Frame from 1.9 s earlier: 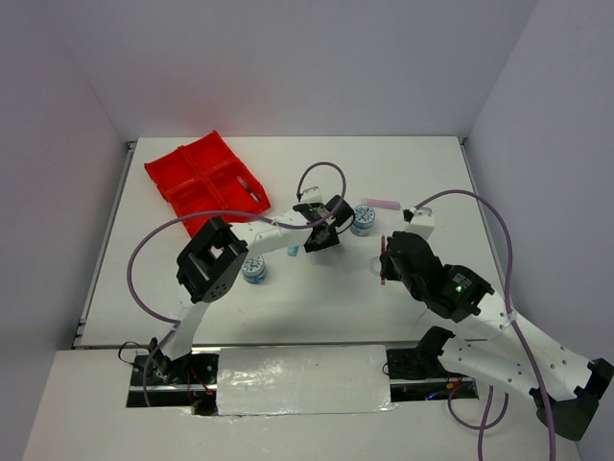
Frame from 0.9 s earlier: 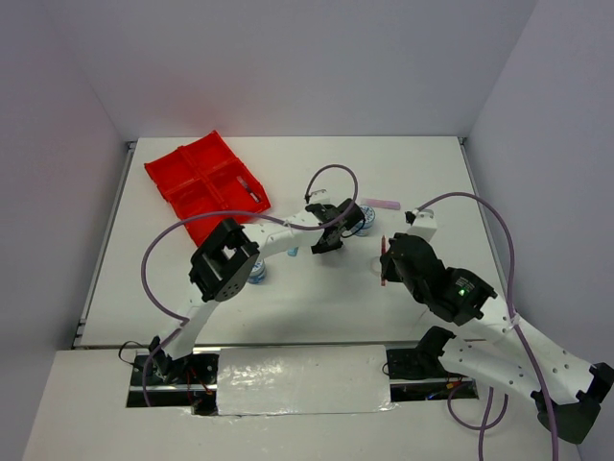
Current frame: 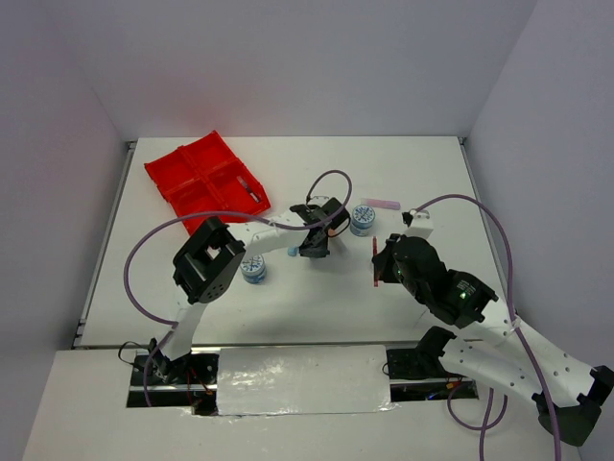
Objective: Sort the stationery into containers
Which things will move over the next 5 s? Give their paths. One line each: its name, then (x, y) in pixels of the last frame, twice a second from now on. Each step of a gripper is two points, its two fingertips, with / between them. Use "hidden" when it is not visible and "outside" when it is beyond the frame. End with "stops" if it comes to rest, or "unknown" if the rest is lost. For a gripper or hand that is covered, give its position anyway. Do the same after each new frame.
red pen: (375, 261) (374, 262) (372, 262) (367, 264) (364, 265) (363, 264) (359, 265) (344, 269) (319, 273) (306, 273) (302, 264)
clear pen cap: hidden hidden (315, 251) (314, 251) (313, 251) (313, 252) (313, 253) hidden (298, 218) (294, 214) (292, 217)
robot's left gripper: (309, 255)/(316, 255) (306, 251)/(320, 252) (309, 250)/(313, 251) (309, 250)/(313, 251) (304, 252)/(310, 253) (302, 252)/(311, 254) (307, 253)/(312, 254) (303, 236)/(308, 235) (296, 217)/(300, 217) (292, 211)/(295, 212) (290, 215)/(293, 216)
robot's right gripper: (376, 257)/(376, 257) (374, 258)/(374, 258) (372, 257)/(372, 257) (366, 259)/(366, 259) (363, 260)/(363, 260) (363, 260)/(363, 260) (361, 260)/(361, 260) (344, 264)/(344, 264) (318, 269)/(318, 269) (305, 269)/(305, 269) (302, 259)/(302, 259)

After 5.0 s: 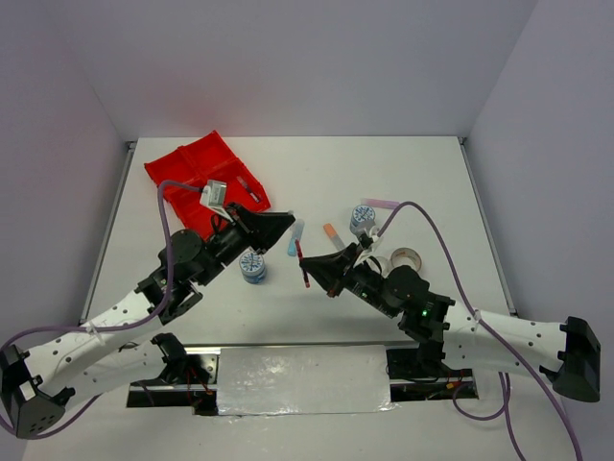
red pen: (302, 264) (302, 261) (301, 257) (301, 255) (299, 252) (299, 249) (300, 245) (300, 242) stops
robot's right gripper: (302, 259)/(302, 259) (302, 257)/(302, 257) (301, 252)/(301, 252) (301, 250)/(301, 250) (301, 246)/(301, 246) (299, 244)/(299, 244) (301, 239)/(301, 239) (300, 238)/(300, 238) stops

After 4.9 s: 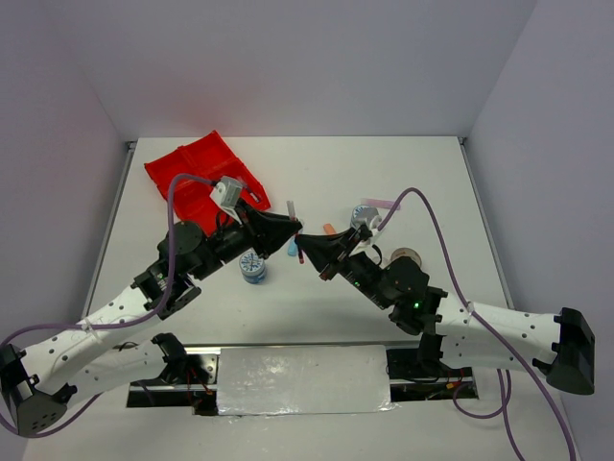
red pen: (297, 239) (301, 241) (304, 244) (303, 244) (300, 245) (298, 240) (300, 234) (302, 226) (305, 218) (304, 222) (302, 223)
clear pen cap: (291, 209) (297, 219) (302, 228) (301, 229) (299, 229) hidden hidden hidden hidden hidden (297, 203)
robot's left gripper: (297, 220)/(301, 223) (303, 229)/(306, 234) (307, 236)/(310, 243) (302, 224)/(312, 245) (290, 211)/(303, 237) (299, 211)/(307, 226) (303, 215)/(307, 221) (308, 206)/(312, 212) (314, 201)/(318, 206) (315, 196)/(320, 200) (305, 214)/(312, 221)
robot's right gripper: (297, 235)/(297, 235) (288, 247)/(299, 233) (284, 247)/(287, 244) (285, 247)/(287, 244) (283, 248)/(285, 245) (282, 247)/(284, 244) (281, 243)/(283, 240) (285, 230)/(287, 227) (292, 220)/(295, 217) (295, 219)/(298, 216) (288, 228)/(289, 225)

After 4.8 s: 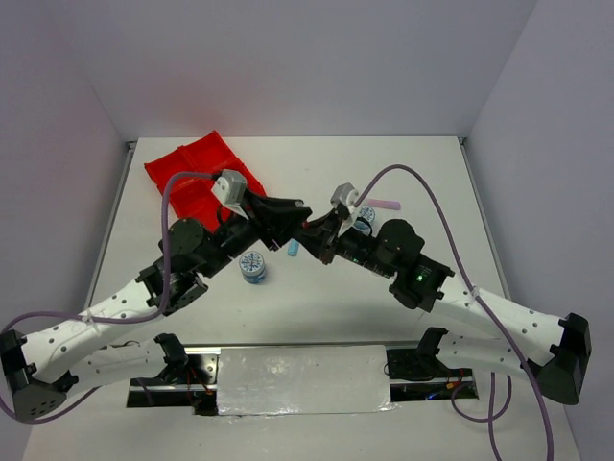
red pen: (304, 224) (300, 223) (283, 214) (238, 190) (232, 194) stops
clear pen cap: (299, 206) (295, 200) (292, 196) hidden hidden hidden hidden (224, 190) stops
blue jar with patterned lid: (253, 267) (253, 267) (253, 267) (253, 267) (253, 267) (253, 267) (253, 267) (253, 268) (238, 243) (204, 182) (182, 155)
robot's left gripper: (304, 203)/(313, 210) (303, 215)/(308, 220) (272, 191)/(279, 192) (225, 169)/(232, 166) (227, 172)/(233, 169) (221, 177)/(244, 163) (247, 224)/(279, 221) (236, 259)/(268, 259) (240, 262)/(266, 262) (211, 202)/(237, 194) (160, 151)/(181, 137)
robot's right gripper: (289, 228)/(291, 225) (283, 230)/(285, 227) (280, 243)/(298, 213) (296, 229)/(319, 211) (296, 230)/(318, 211) (299, 229)/(320, 209) (302, 218)/(325, 201) (299, 238)/(322, 219) (296, 242)/(319, 223) (295, 241)/(319, 222) (289, 247)/(312, 229)

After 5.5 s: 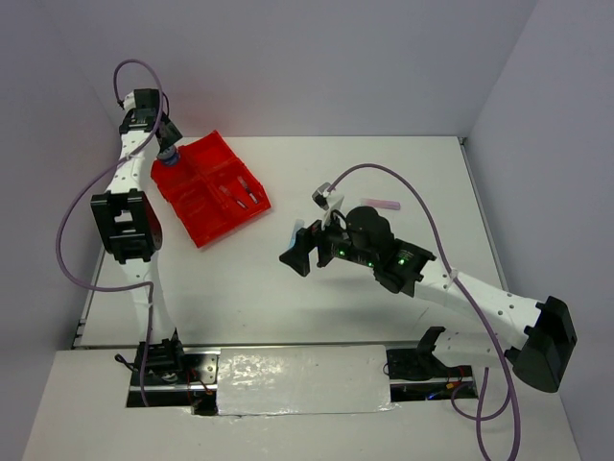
blue jar with patterned lid: (167, 152) (169, 161) (172, 167) stops
robot's left gripper: (153, 154)/(173, 140) (154, 161)/(172, 147) (150, 162)/(173, 144) (208, 141)/(238, 131) (338, 195)/(365, 209) (351, 196)/(375, 213) (357, 200)/(380, 216) (354, 205)/(378, 221) (355, 209)/(379, 226) (356, 212)/(379, 229) (352, 216)/(371, 229)
robot's right gripper: (280, 255)/(303, 236) (276, 257)/(298, 236) (272, 261)/(293, 239) (318, 218)/(350, 211) (400, 200)/(435, 214) (391, 205)/(428, 215) (385, 206)/(422, 213) (380, 206)/(418, 212) (374, 207)/(411, 211) (369, 208)/(407, 211) (369, 210)/(406, 212)

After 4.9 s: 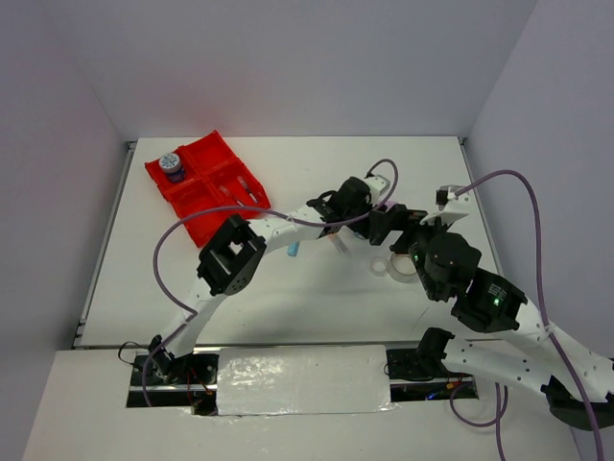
blue jar with patterned lid: (361, 224) hidden (171, 167) (176, 166) (175, 167) (176, 170) (179, 176) stops
blue highlighter: (296, 238) (296, 238) (296, 238) (296, 238) (296, 238) (296, 238) (296, 238) (296, 238) (296, 238) (292, 222) (273, 170)
robot's left gripper: (357, 215)/(376, 228) (231, 128)/(257, 121) (159, 170)/(178, 155) (166, 168)/(184, 153) (162, 171)/(181, 156) (163, 175)/(182, 160) (166, 170)/(191, 152) (279, 211)/(308, 214) (285, 235)/(310, 240) (293, 236)/(299, 237) (267, 168)/(274, 167)
robot's right gripper: (370, 209)/(407, 212) (364, 210)/(401, 211) (348, 212)/(385, 210) (343, 214)/(380, 210) (340, 215)/(377, 211) (337, 216)/(374, 211) (336, 216)/(373, 211) (355, 206)/(392, 208) (344, 214)/(380, 214) stops

